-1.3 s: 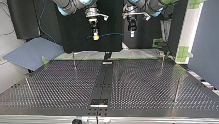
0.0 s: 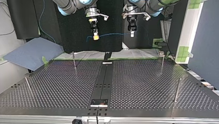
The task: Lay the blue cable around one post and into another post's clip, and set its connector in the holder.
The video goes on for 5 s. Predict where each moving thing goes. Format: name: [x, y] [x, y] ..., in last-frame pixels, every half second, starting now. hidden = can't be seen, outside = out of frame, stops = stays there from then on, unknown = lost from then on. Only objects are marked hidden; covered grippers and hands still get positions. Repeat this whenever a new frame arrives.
blue cable: [120, 34] [120, 34] [121, 34] [121, 34] [123, 30] [123, 29] [122, 34] [122, 39] [122, 49] [129, 56] [142, 59]
robot's left gripper: [132, 36] [132, 36] [133, 36] [133, 35] [133, 35] [133, 35] [134, 33] [136, 42] [141, 55] [156, 57] [176, 61]
robot's right gripper: [96, 38] [96, 38] [96, 38] [96, 38] [101, 31] [101, 29] [100, 34] [98, 43] [94, 53] [92, 61] [104, 62]

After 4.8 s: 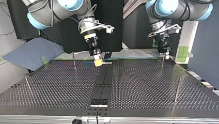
blue cable: [136, 58] [148, 62] [154, 67] [157, 73] [158, 77] [159, 78] [158, 79] [157, 82] [154, 85] [152, 87] [147, 88]
robot's left gripper: [167, 58] [190, 65] [191, 75] [200, 83] [208, 96] [206, 96] [202, 94] [200, 93] [198, 94] [191, 93] [183, 90]
robot's right gripper: [99, 62] [110, 63] [115, 68] [115, 71] [118, 72] [120, 73] [120, 75] [117, 79] [117, 84] [112, 86] [104, 82]

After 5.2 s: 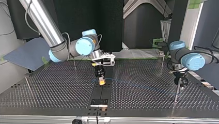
blue cable: [146, 88] [144, 85] [140, 84] [134, 84] [129, 84] [129, 78] [129, 74] [130, 72] [132, 72] stops
robot's left gripper: [182, 89] [180, 87] [175, 87] [175, 87] [176, 86] [175, 86] [175, 86] [175, 86] stops
robot's right gripper: [102, 80] [100, 73] [91, 74] [78, 74] [65, 68] [60, 56] [55, 49] [58, 39] [61, 43] [60, 48] [61, 49]

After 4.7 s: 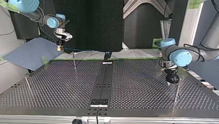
blue cable: [132, 72] [133, 72] [134, 72] [136, 72] [137, 72] [138, 72] stops
robot's left gripper: [173, 86] [173, 86] [173, 85] [177, 81] [182, 70] [183, 67] [201, 73] [210, 80] [203, 85] [197, 72] [193, 65]
robot's right gripper: [60, 49] [63, 48] [66, 48] [69, 48] [71, 47] stops

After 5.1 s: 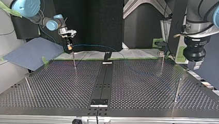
robot's left gripper: [192, 64] [190, 56] [186, 54] [186, 54] [186, 54] [186, 55] [173, 51] [156, 47] [146, 47] [133, 53] [117, 54]

